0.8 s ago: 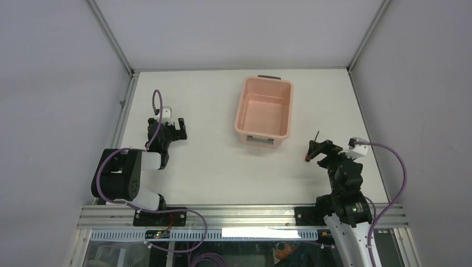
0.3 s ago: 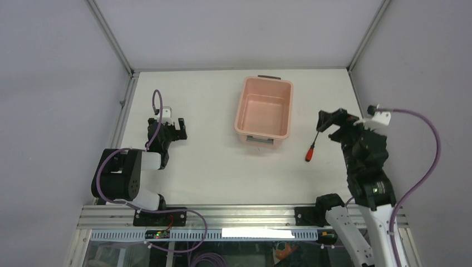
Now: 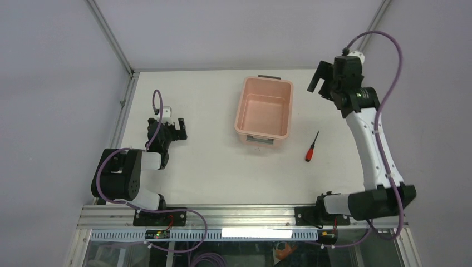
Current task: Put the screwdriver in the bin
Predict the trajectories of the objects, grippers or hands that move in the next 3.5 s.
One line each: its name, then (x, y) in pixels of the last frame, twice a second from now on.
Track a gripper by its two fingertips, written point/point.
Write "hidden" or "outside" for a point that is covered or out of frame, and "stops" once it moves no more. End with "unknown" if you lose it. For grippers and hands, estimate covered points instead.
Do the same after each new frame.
red-handled screwdriver: (312, 148) (312, 148) (313, 134) (297, 110) (274, 108) (265, 118) stops
robot's right gripper: (314, 85)/(337, 94) (302, 143)/(317, 149) (310, 143)/(311, 143) (311, 105)/(312, 106) (264, 104)/(265, 104) (263, 130)/(265, 130) (256, 118)/(271, 120) (261, 96)/(284, 96)

